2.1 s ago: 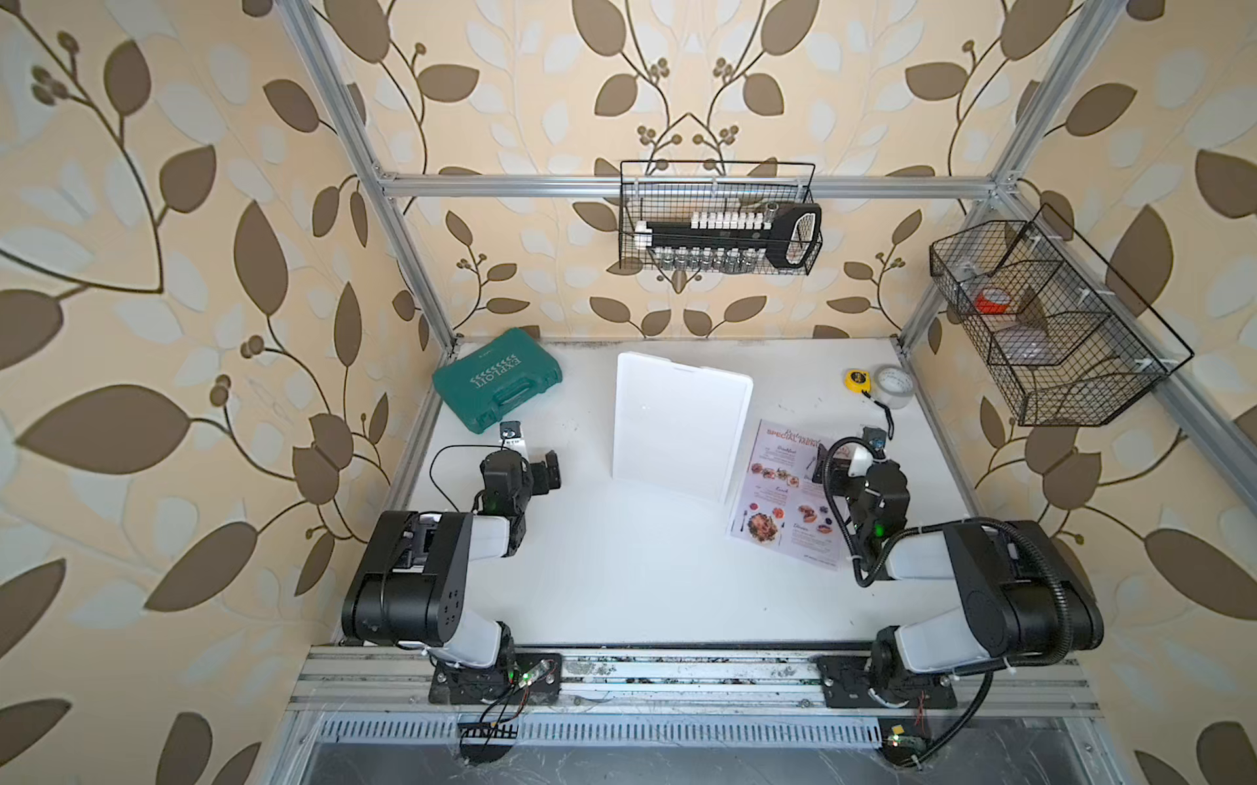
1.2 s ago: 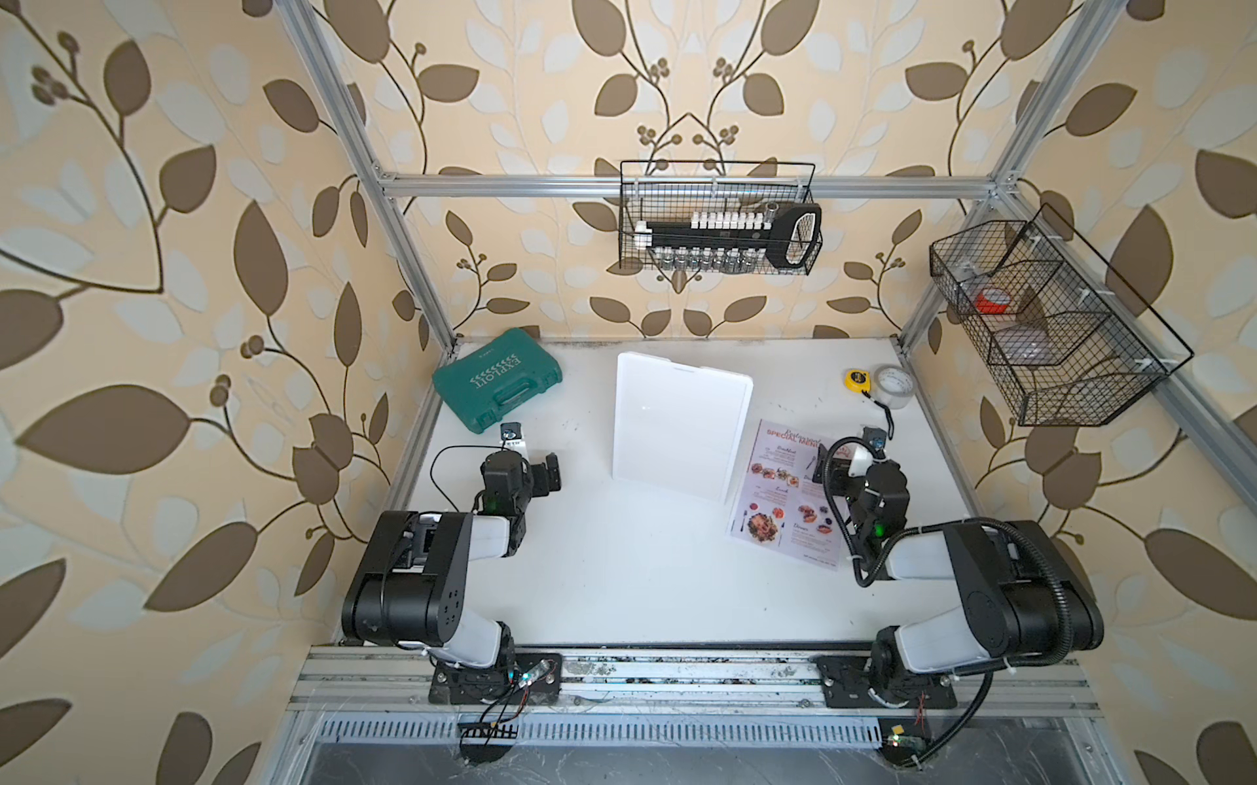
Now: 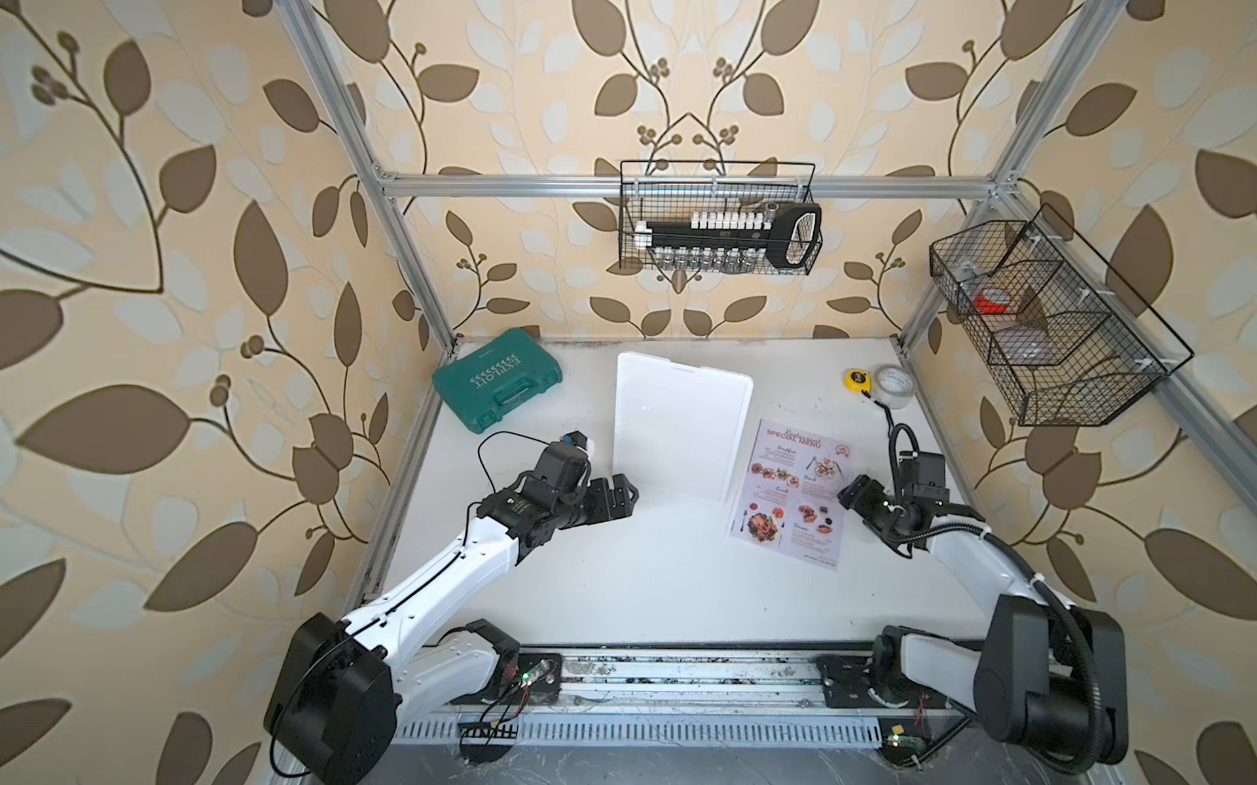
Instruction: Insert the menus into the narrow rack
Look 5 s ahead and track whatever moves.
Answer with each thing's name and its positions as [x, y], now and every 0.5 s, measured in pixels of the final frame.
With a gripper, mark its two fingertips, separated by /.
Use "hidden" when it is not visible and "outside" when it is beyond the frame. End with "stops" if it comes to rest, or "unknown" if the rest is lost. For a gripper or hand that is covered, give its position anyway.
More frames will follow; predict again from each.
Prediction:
printed restaurant menu: [793, 493] [790, 492] [784, 490] [779, 488] [789, 481] [822, 443] [834, 338] [765, 271] [743, 276] [749, 281] [754, 281]
robot's left gripper: [591, 504]/[635, 494] [596, 499]/[639, 488] [596, 499]/[639, 488] [596, 499]/[639, 487] [593, 495]/[636, 482] [596, 422]/[641, 409] [616, 346]/[655, 327] [650, 322]/[674, 290] [667, 305]/[678, 266] [674, 286]/[677, 265] [674, 287]/[678, 260]
robot's right gripper: [841, 496]/[870, 522] [833, 484]/[852, 504] [823, 472]/[838, 489] [807, 475]/[818, 487] [807, 492]/[808, 493] [842, 413]/[842, 413] [865, 298]/[866, 298] [799, 237]/[800, 237] [773, 244]/[773, 245] [775, 261]/[775, 261] [786, 266]/[786, 266]

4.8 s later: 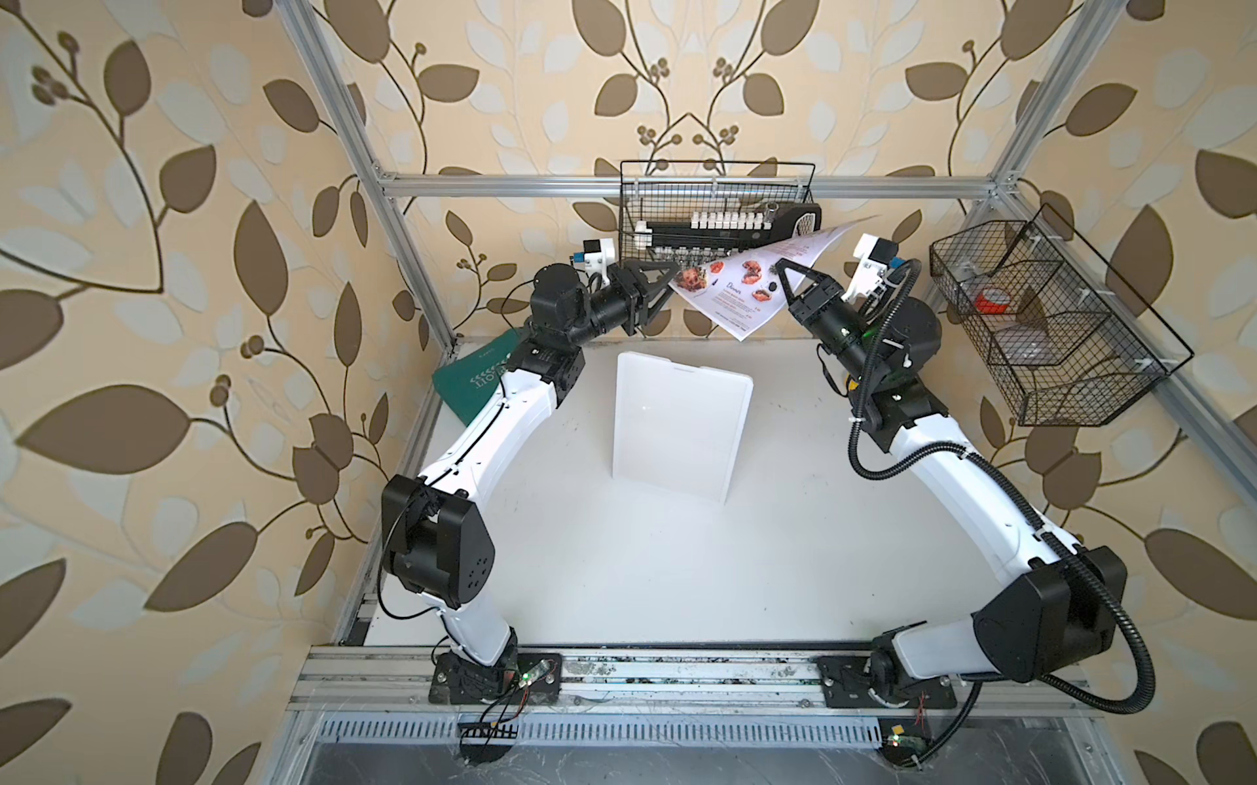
printed restaurant menu: [752, 279] [756, 285] [741, 287] [702, 280] [673, 284] [672, 275] [684, 272] [693, 277] [697, 279] [695, 301] [695, 306]
robot's left gripper: [674, 282]/[677, 266] [677, 288]/[680, 264] [678, 265]/[678, 264] [644, 246]/[644, 245] [648, 236]/[648, 236] [649, 219]/[649, 219] [656, 230]/[656, 230] [659, 233]/[659, 233] [660, 232]/[660, 232] [659, 247]/[658, 233] [659, 252]/[658, 237]
robot's right gripper: [781, 262]/[781, 262] [789, 260]/[789, 260] [786, 263]/[786, 263] [754, 290]/[757, 294] [726, 316]/[731, 323] [711, 330]/[711, 347] [716, 300]/[713, 315] [723, 299]/[722, 305] [713, 319]/[713, 319] [706, 342]/[706, 342] [705, 345]/[705, 344]

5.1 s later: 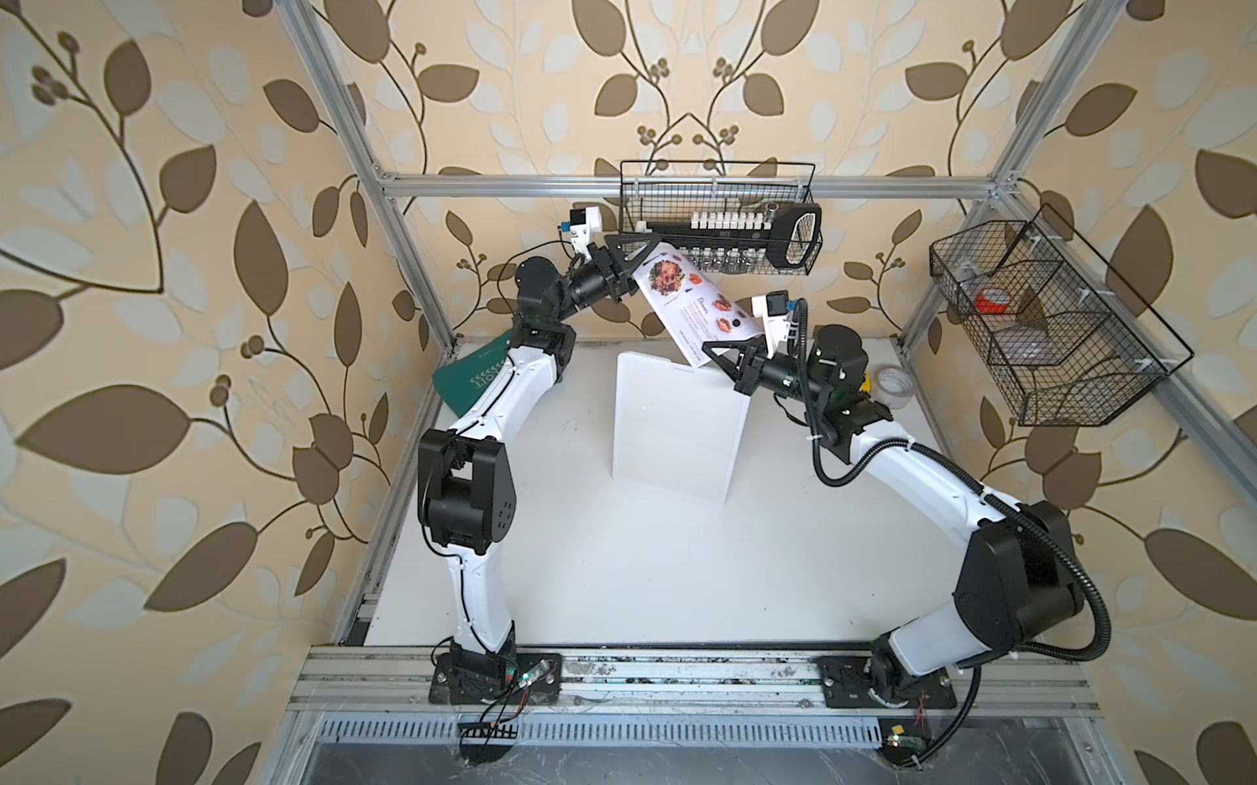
robot's left gripper: [658, 251]/[657, 236] [658, 250]/[656, 236] [656, 250]/[654, 235] [657, 252]/[655, 237] [657, 252]/[655, 237] [657, 252]/[655, 237] [657, 252]/[655, 238] [660, 287]/[658, 273] [659, 284]/[659, 280] stops

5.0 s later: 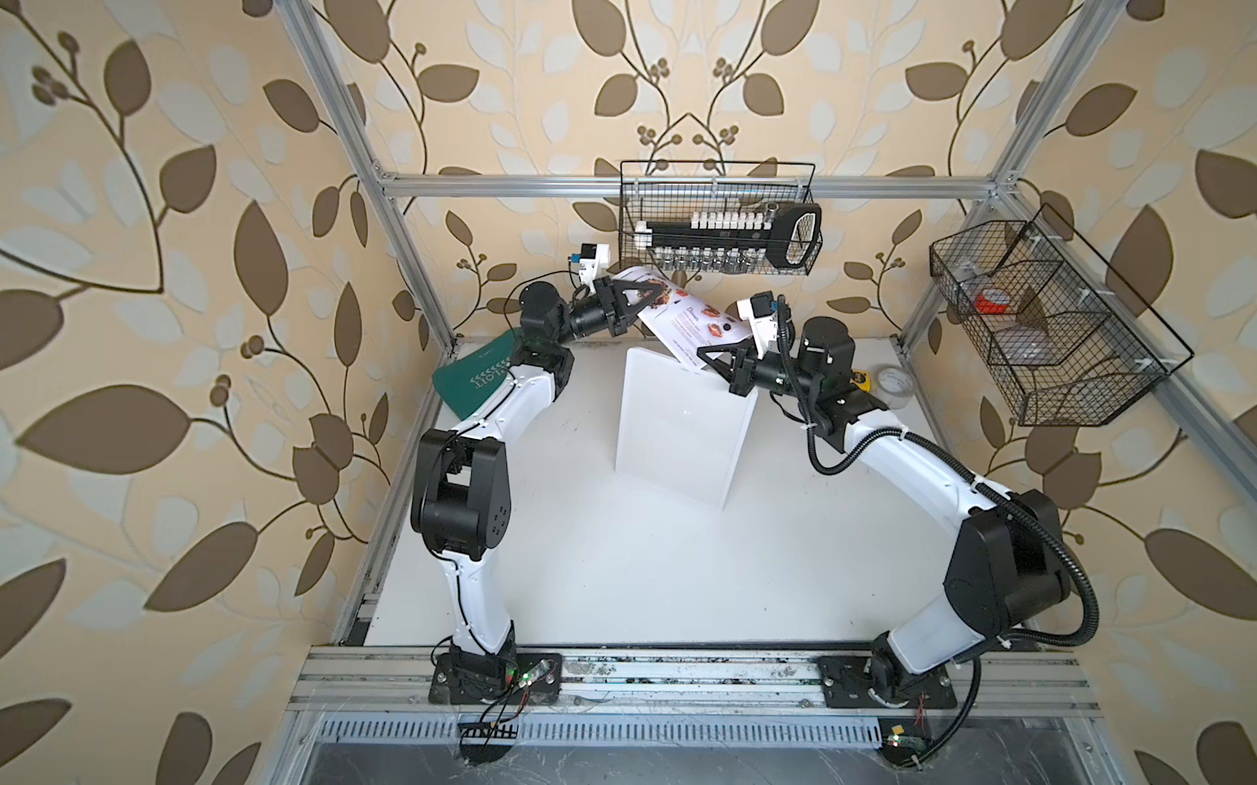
printed restaurant menu: [685, 318] [689, 324] [692, 329] [694, 328] [698, 331] [704, 333] [707, 336] [707, 330] [719, 336] stops
robot's right gripper: [699, 351]/[699, 351] [701, 353]/[702, 353] [705, 356]/[705, 355] [713, 363]/[713, 363] [717, 366]/[717, 366] [725, 373]/[725, 372] [726, 377]/[727, 377] [725, 378]/[728, 376] [738, 360]/[753, 351] [751, 339]/[755, 337] [754, 353]/[755, 353]

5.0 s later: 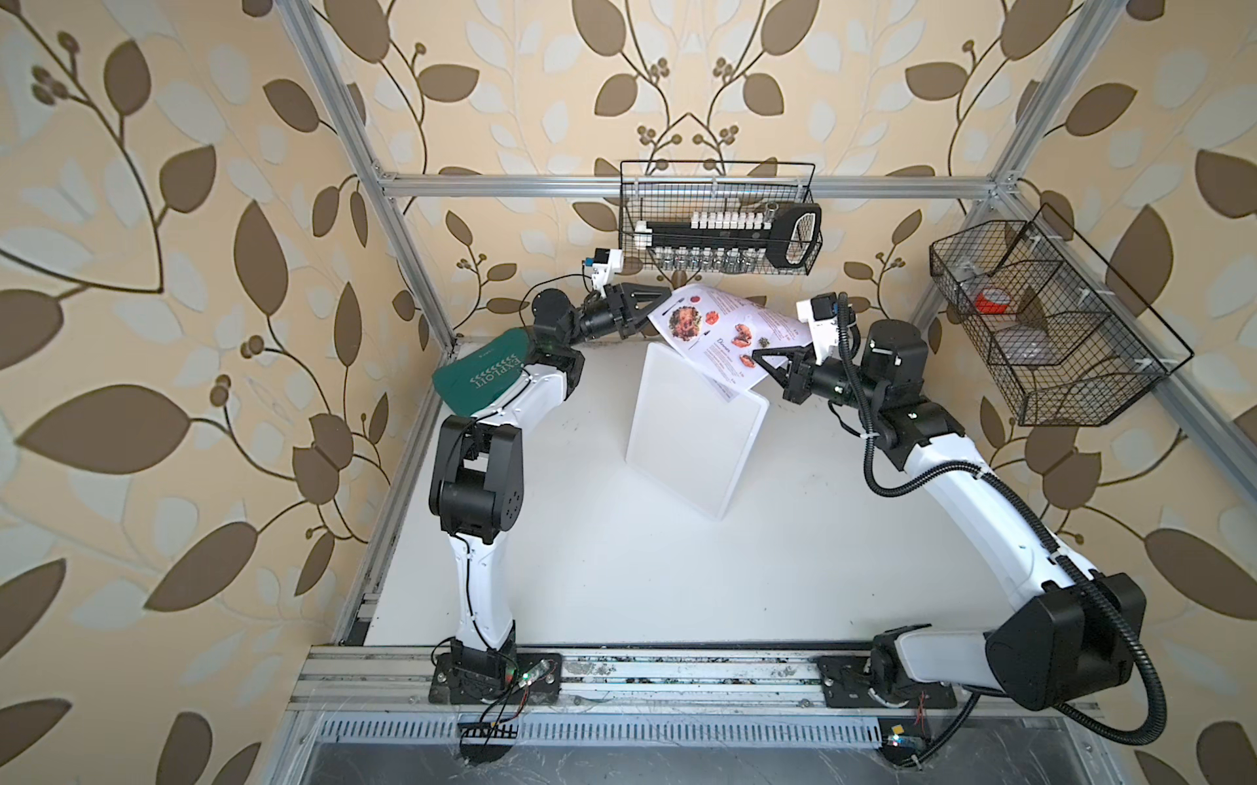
printed restaurant menu: [729, 334] [721, 350] [723, 357] [724, 348] [720, 361] [716, 363] [712, 366] stops
robot's left gripper: [668, 296]/[668, 290] [669, 299]/[668, 289] [670, 304]/[669, 294] [671, 310]/[671, 299] [671, 320]/[672, 308] [669, 338]/[671, 324] [668, 346]/[672, 325] [672, 304]/[669, 285] [628, 340]/[634, 319] [650, 357]/[656, 336] [658, 330]/[656, 305]

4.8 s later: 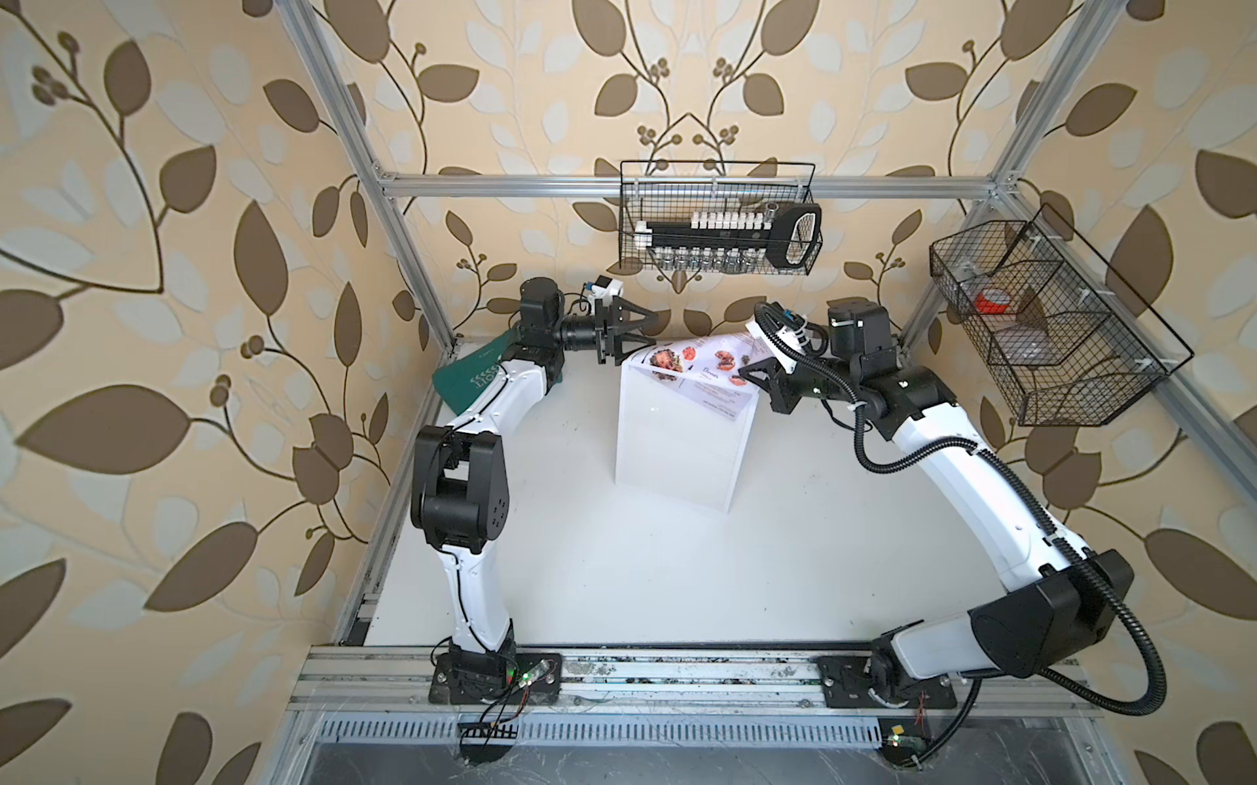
printed restaurant menu: [705, 367] [703, 365] [698, 351] [704, 339] [713, 328] [717, 314] [711, 313] [709, 312] [707, 325] [705, 335] [697, 357]
robot's left gripper: [656, 341]/[657, 317] [657, 330]/[656, 306] [651, 344]/[652, 322] [649, 344]/[650, 324] [649, 335]/[650, 315] [650, 323]/[650, 304] stops
robot's right gripper: [740, 372]/[740, 371] [738, 371]/[739, 371] [727, 372]/[737, 358] [719, 363]/[737, 339] [725, 344]/[729, 339] [728, 341]/[728, 341] [726, 353]/[727, 352] [723, 349]/[726, 344] [717, 368]/[728, 353] [732, 340]/[750, 319] [733, 354]/[736, 352]

